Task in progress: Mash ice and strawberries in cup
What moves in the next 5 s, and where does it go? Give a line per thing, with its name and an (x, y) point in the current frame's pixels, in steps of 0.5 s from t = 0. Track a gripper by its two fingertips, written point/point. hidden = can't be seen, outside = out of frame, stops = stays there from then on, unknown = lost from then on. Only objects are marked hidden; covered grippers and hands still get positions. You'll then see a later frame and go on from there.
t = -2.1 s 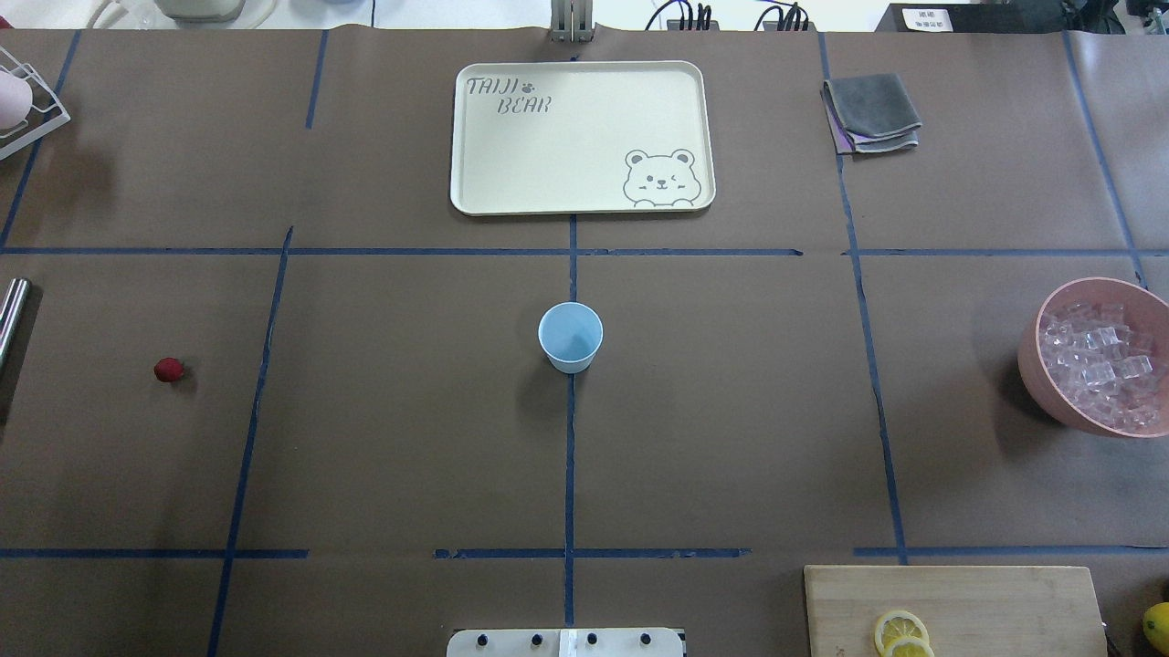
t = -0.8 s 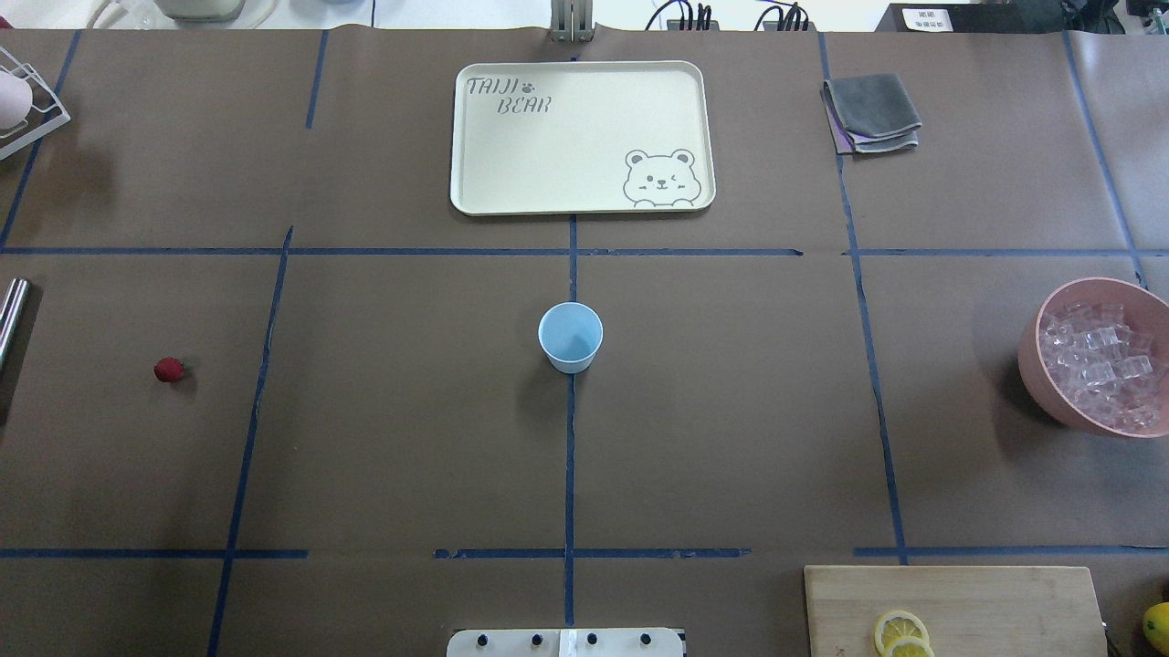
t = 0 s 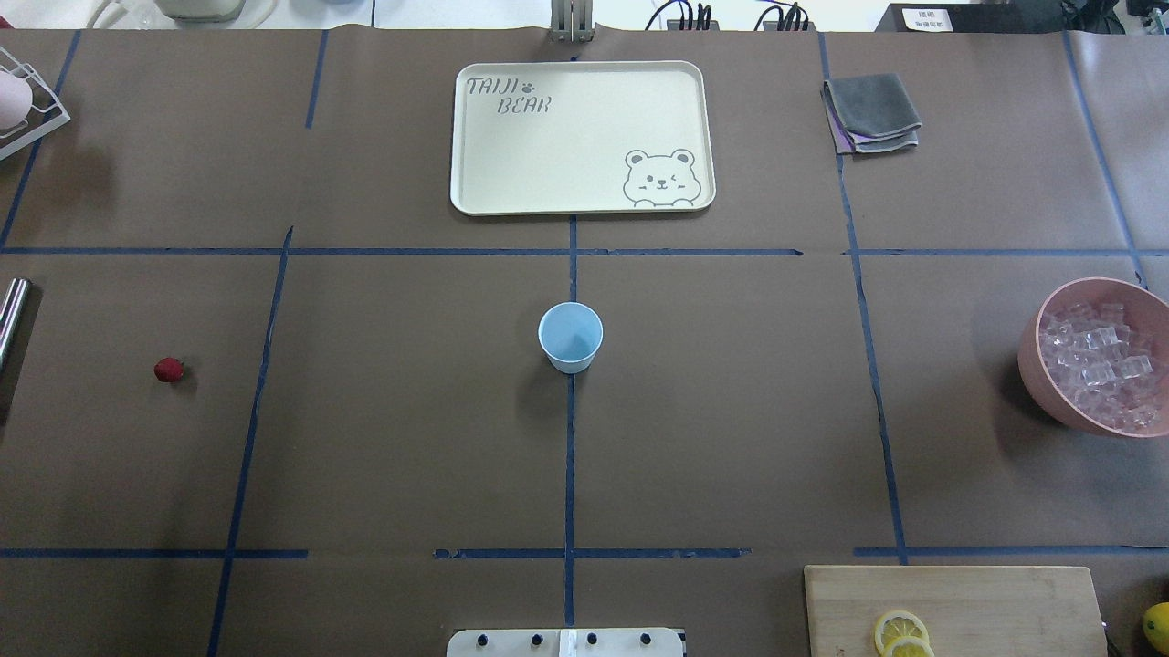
clear ice cube: (1096, 372) (1096, 372) (1096, 372) (1096, 372) (1096, 372) (1096, 372) (1096, 372) (1096, 372) (1095, 374) (1081, 366) (1033, 330)
robot's right gripper: outside (1154, 327)/outside (1076, 341)/(1150, 376) (1067, 354)/(1139, 391) (1064, 365)/(1128, 397) (1068, 364)/(1128, 394) (1072, 360)/(1130, 390) (1068, 356)/(1124, 387) (1069, 358)/(1120, 387) (1080, 367)/(1103, 381) (1072, 352)/(1095, 366)

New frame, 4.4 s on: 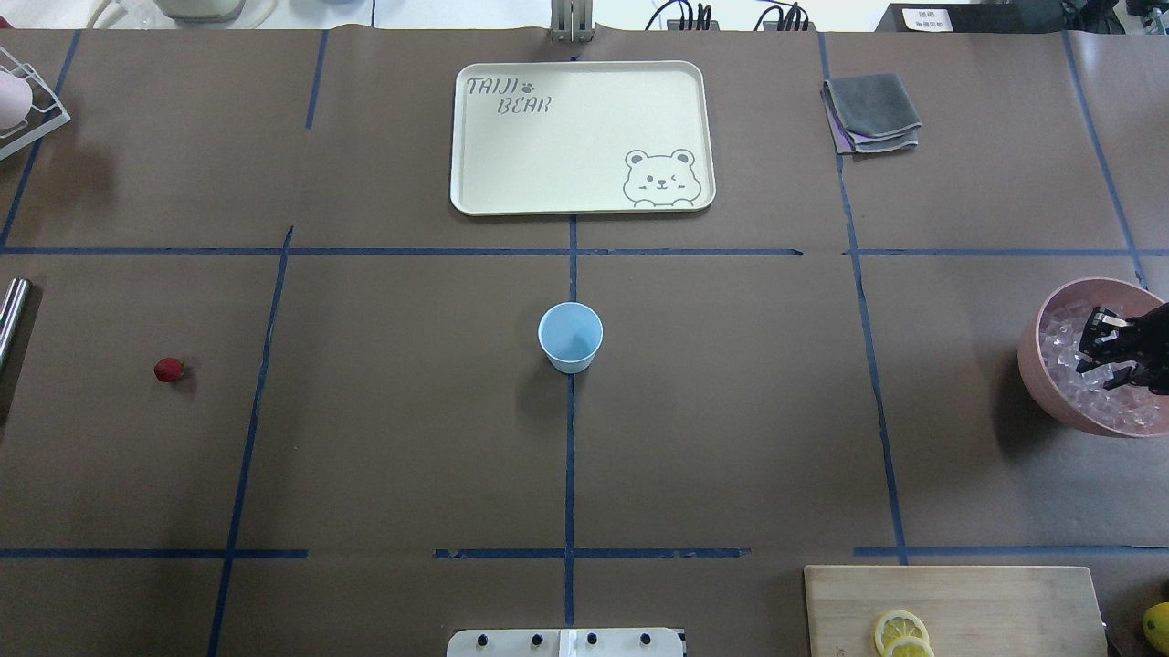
clear ice cube: (1094, 376) (1045, 339) (997, 303) (834, 287) (669, 313) (613, 328) (587, 339) (575, 344) stops
robot's right gripper: (1079, 366)/(1106, 382) (1076, 361)/(1099, 374) (1011, 304)/(1032, 318) (813, 275)/(832, 292) (621, 307)/(640, 324) (558, 319)/(576, 336) (563, 318)/(582, 335) (561, 305)/(601, 342) (713, 286)/(771, 332) (949, 302)/(1018, 321) (1090, 320)/(1158, 315)

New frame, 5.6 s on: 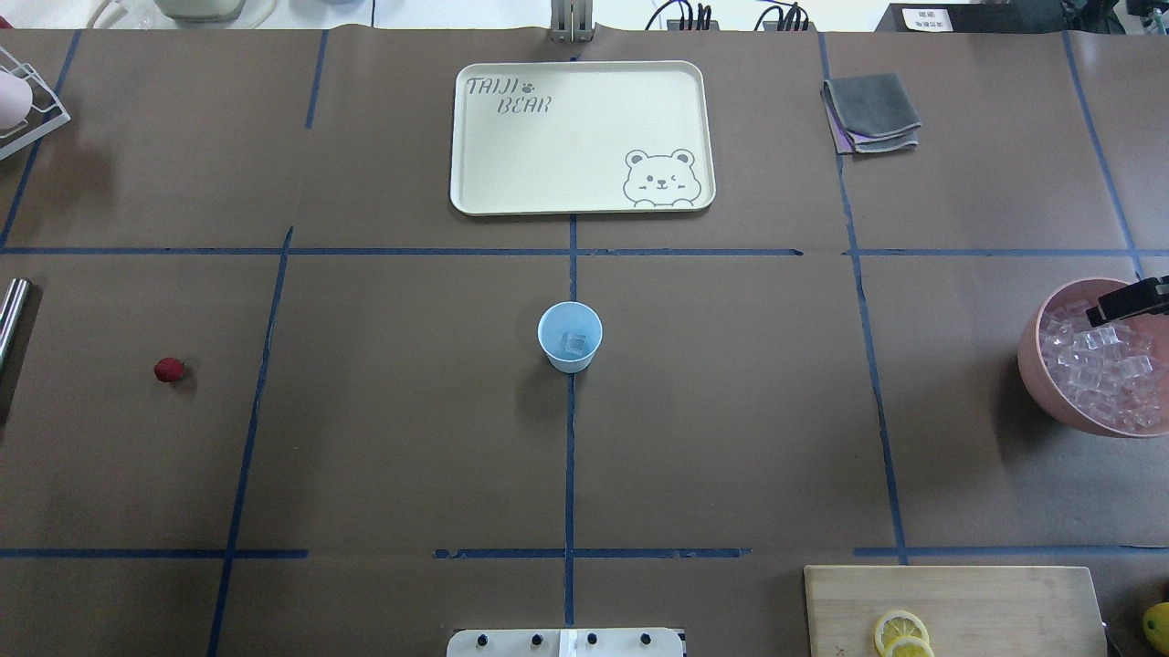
clear ice cube: (1085, 343) (1085, 343) (1085, 343) (1085, 343) (1080, 343) (984, 308) (795, 308) (618, 324) (572, 334) (563, 343) (561, 347)
robot's right gripper: (1075, 318)/(1139, 305) (1053, 331)/(1117, 314) (1068, 349)/(1133, 331) (1074, 351)/(1126, 338) (1082, 342)/(1098, 338) (1019, 305)/(1035, 303) (778, 304)/(795, 309) (598, 316)/(614, 323) (562, 330)/(578, 337) (546, 324)/(593, 344) (538, 316)/(605, 346)

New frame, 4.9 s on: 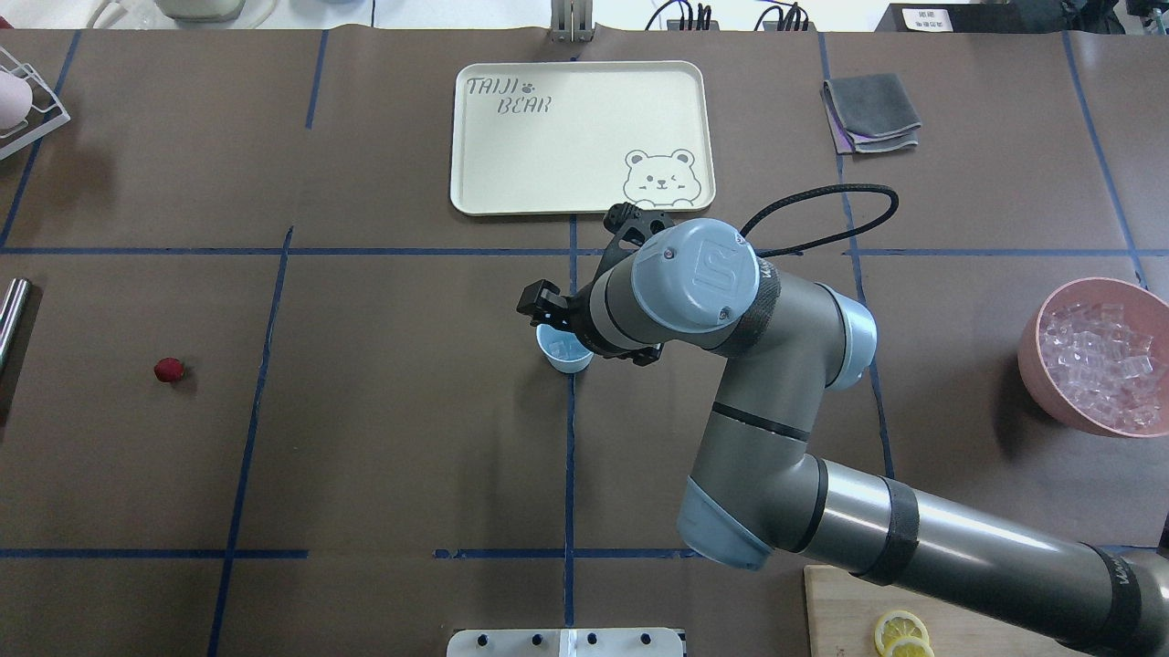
clear ice cube: (1114, 383) (1114, 383) (1114, 383) (1114, 383) (1114, 383) (1114, 383) (1114, 383) (1115, 382) (1115, 378) (1091, 355) (998, 317)
robot's right gripper: (538, 317)/(604, 347) (641, 292)/(708, 325) (861, 283)/(930, 306) (1019, 308)/(1091, 316) (1091, 344)/(1162, 336) (1108, 364)/outside (1102, 377)/(1167, 362) (1105, 382)/(1157, 369) (1119, 380)/(1135, 377) (1093, 356)/(1109, 353) (918, 304)/(934, 305)

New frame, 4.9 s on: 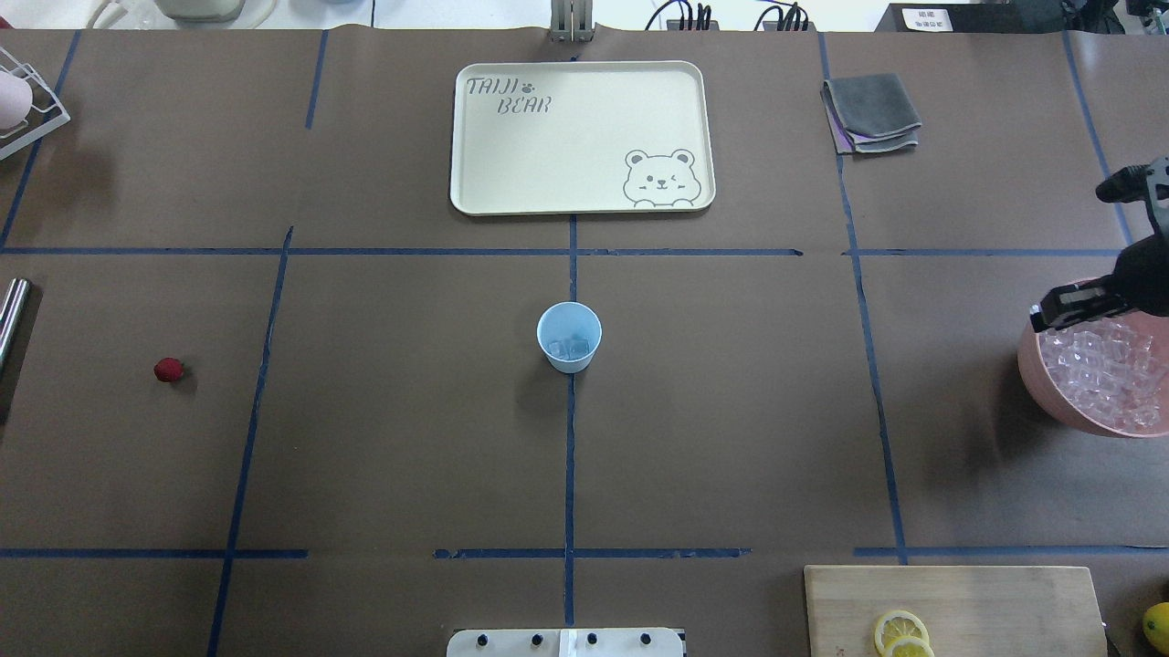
clear ice cube: (1036, 318) (763, 315) (560, 325) (547, 340) (547, 341) (563, 343) stops
robot's left gripper: outside outside outside outside outside outside outside outside/(5, 331) (90, 337)/(163, 346) (149, 332)/(212, 337) (134, 347)/(198, 351)
robot's right gripper: (951, 307)/(967, 308) (732, 315)/(748, 320) (574, 332)/(590, 339) (549, 344)/(566, 351) (543, 342)/(572, 354) (544, 334)/(584, 351) (713, 289)/(780, 320) (907, 287)/(976, 307) (932, 293)/(1001, 309) (927, 287)/(996, 303) (921, 281)/(990, 297)

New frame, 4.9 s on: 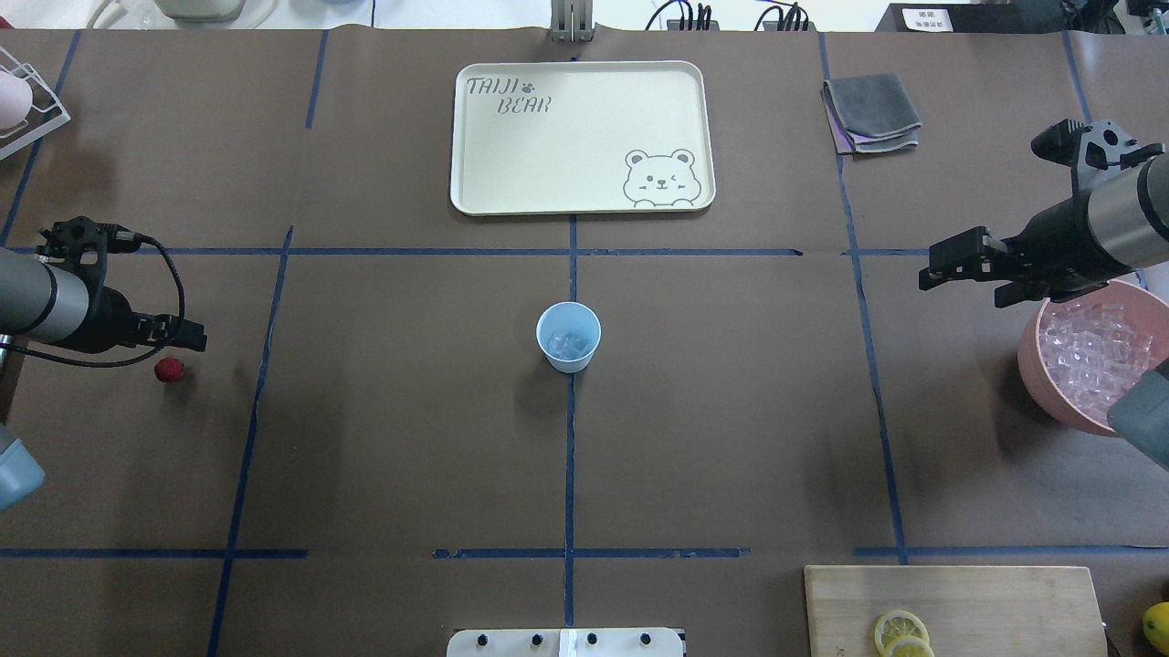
red strawberry: (170, 370) (170, 370) (170, 370) hidden hidden hidden (529, 320) (547, 326) (564, 334) (572, 348) (572, 349)
robot's left gripper: (138, 345)/(201, 349) (129, 356)/(193, 359) (139, 365)/(202, 370) (157, 370)/(199, 373) (209, 369)/(230, 370) (392, 324)/(412, 319) (531, 323)/(553, 318) (559, 334)/(581, 329) (560, 333)/(584, 328) (539, 329)/(589, 318) (417, 300)/(463, 292)
robot's right gripper: (921, 281)/(991, 298) (921, 281)/(990, 298) (921, 281)/(990, 298) (921, 281)/(990, 298) (921, 281)/(990, 298) (921, 280)/(990, 297) (920, 278)/(989, 294) (920, 276)/(990, 292) (920, 278)/(990, 294) (922, 279)/(991, 296) (972, 272)/(1043, 288)

